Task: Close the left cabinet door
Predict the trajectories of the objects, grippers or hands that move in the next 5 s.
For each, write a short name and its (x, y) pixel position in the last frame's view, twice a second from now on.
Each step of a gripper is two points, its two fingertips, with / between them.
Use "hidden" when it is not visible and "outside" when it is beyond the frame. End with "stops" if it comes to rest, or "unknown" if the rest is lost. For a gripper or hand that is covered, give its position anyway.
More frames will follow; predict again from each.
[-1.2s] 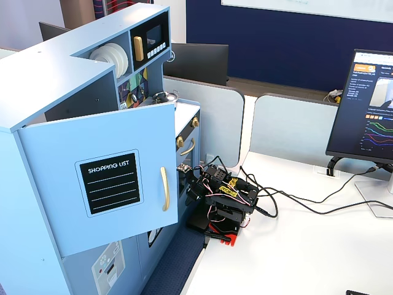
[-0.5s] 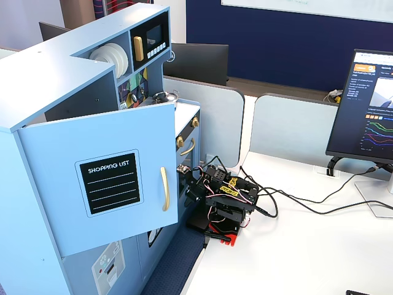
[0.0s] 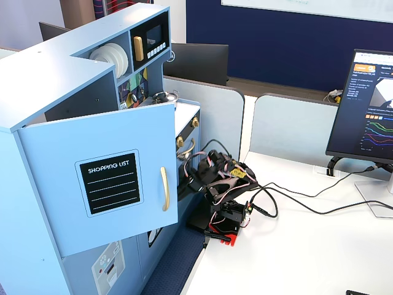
blue cabinet door with shopping list: (105, 176) (105, 176) (105, 176) (104, 175) (102, 171) (91, 163) (87, 161) (82, 160) stops
black robot gripper: (174, 199)/(177, 201) (185, 180)/(191, 182) (194, 176)/(202, 181) (185, 193)/(191, 201) (161, 181)/(166, 190) (135, 161)/(139, 170) (143, 166)/(147, 172) (152, 170)/(155, 174) (165, 182)/(168, 184) (185, 203)/(187, 205) (184, 203)/(185, 205)

